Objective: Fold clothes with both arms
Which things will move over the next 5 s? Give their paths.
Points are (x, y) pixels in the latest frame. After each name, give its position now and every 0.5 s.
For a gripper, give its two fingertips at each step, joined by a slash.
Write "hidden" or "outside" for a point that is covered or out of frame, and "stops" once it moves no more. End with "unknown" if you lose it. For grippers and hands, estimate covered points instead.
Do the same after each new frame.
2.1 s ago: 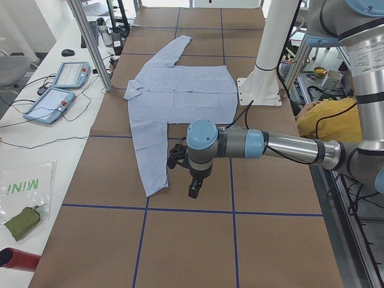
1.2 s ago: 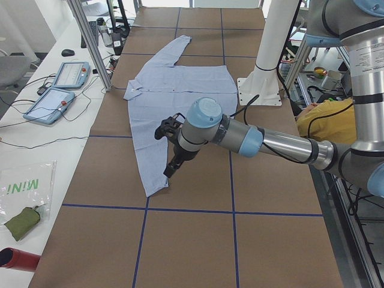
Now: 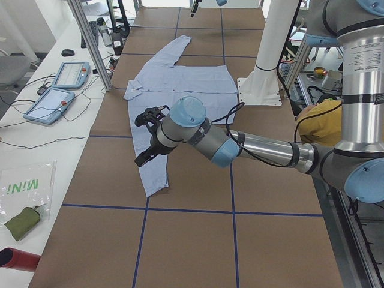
robot's right gripper: (192, 18)/(192, 14) (191, 32)/(192, 28) (192, 37)/(193, 34) (190, 40)/(190, 37) (189, 39)/(190, 36) (189, 39)/(190, 37) (189, 38)/(189, 38) (189, 37)/(189, 37) (181, 36)/(181, 36) (164, 40)/(164, 40) (157, 51)/(157, 51)

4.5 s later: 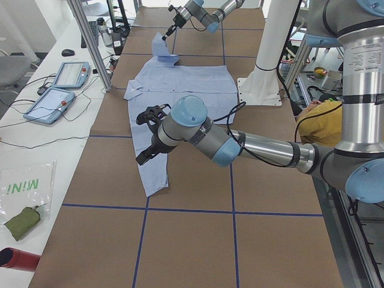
robot's left gripper: (142, 162)/(160, 150) (142, 163)/(161, 150) (142, 164)/(160, 151) (142, 164)/(160, 152) (142, 165)/(160, 152) (142, 165)/(159, 151) (148, 172)/(164, 158) (153, 188)/(166, 172) (160, 191)/(168, 175) (163, 189)/(168, 174) (161, 192)/(165, 179)
robot's right gripper: (163, 41)/(163, 41) (156, 52)/(156, 52) (157, 74)/(157, 74) (157, 84)/(157, 84) (159, 89)/(160, 89) (158, 88)/(162, 80) (153, 71)/(158, 63) (158, 41)/(160, 35) (164, 20)/(163, 14) (169, 12)/(167, 7) (169, 11)/(167, 6)

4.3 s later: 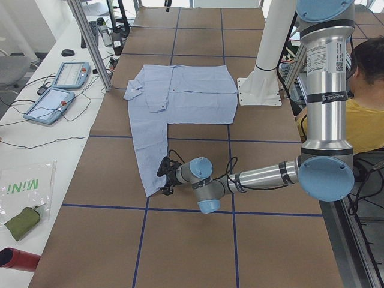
light blue shirt: (172, 108) (172, 108) (172, 107) (172, 107) (174, 103) (176, 99) (179, 96) stops
robot's left gripper: (162, 189)/(168, 173) (162, 191)/(167, 177) (160, 190)/(163, 181) (163, 177)/(163, 177) (160, 141)/(160, 141) (155, 98)/(156, 98) (164, 73)/(164, 73) (169, 70)/(169, 70) (176, 70)/(177, 68) (182, 73)/(187, 62) (190, 83)/(196, 71)
robot's right gripper: (168, 13)/(166, 9) (169, 11)/(167, 7) (169, 11)/(167, 6) (169, 11)/(167, 6) (169, 10)/(167, 6) (169, 10)/(167, 6) (169, 10)/(167, 6) (169, 11)/(168, 6) (169, 10)/(168, 6) (175, 13)/(175, 9) (190, 31)/(192, 27)

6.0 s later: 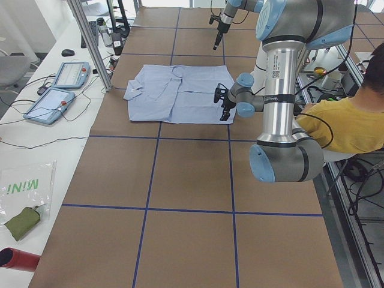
robot's left gripper: (221, 121)/(223, 108) (228, 126)/(229, 115) (229, 125)/(229, 118) (229, 125)/(230, 119) (229, 125)/(230, 120) (229, 124)/(229, 121) (229, 120)/(229, 120) (229, 115)/(229, 115) (229, 113)/(229, 112) stops
robot's right gripper: (214, 50)/(216, 45) (215, 51)/(216, 45) (215, 51)/(216, 45) (215, 51)/(216, 46) (215, 51)/(216, 46) (215, 51)/(216, 46) (216, 52)/(217, 46) (218, 54)/(220, 49) (221, 60)/(222, 56) (224, 64)/(225, 61) (225, 66)/(226, 63)

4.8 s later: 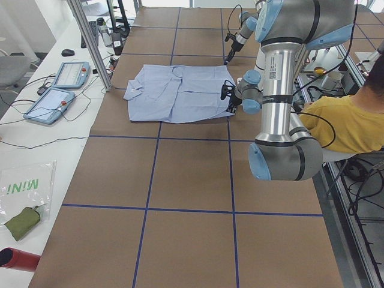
light blue shirt: (179, 94) (179, 94) (179, 94) (183, 90) (187, 85) (189, 85) (188, 87) (183, 89) (178, 91) stops
robot's left gripper: (227, 111)/(227, 111) (227, 111)/(227, 110) (227, 110)/(227, 110) (228, 108)/(228, 108) (235, 87)/(235, 87) (239, 76)/(239, 76) (215, 83)/(215, 83) (186, 79)/(186, 79) (170, 90)/(170, 90) (160, 105)/(160, 105) (155, 108)/(155, 108)
robot's right gripper: (225, 65)/(226, 62) (226, 68)/(226, 65) (226, 68)/(226, 68) (226, 65)/(226, 65) (230, 45)/(230, 45) (227, 33)/(227, 33) (210, 29)/(210, 29) (188, 35)/(188, 35) (174, 46)/(174, 46) (167, 53)/(167, 53) (163, 56)/(163, 56)

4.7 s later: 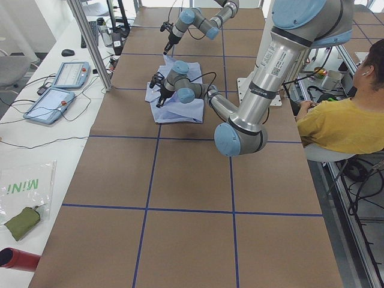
light blue shirt: (175, 92) (175, 92) (174, 92) (174, 92) (174, 93) (174, 93) (173, 94) (173, 94) (173, 94) (170, 98) (167, 104)
robot's left gripper: (158, 107)/(158, 107) (154, 108)/(154, 108) (153, 111)/(153, 111) (152, 113)/(152, 113) (154, 112)/(158, 106) (170, 114)/(177, 103) (191, 120)/(195, 108) (196, 121)/(199, 111) (197, 119)/(198, 115) (194, 123)/(194, 123) (162, 136)/(162, 136)
robot's right gripper: (165, 55)/(165, 55) (162, 56)/(163, 56) (162, 55)/(162, 55) (162, 56)/(162, 56) (159, 55)/(161, 51) (163, 49)/(167, 43) stops

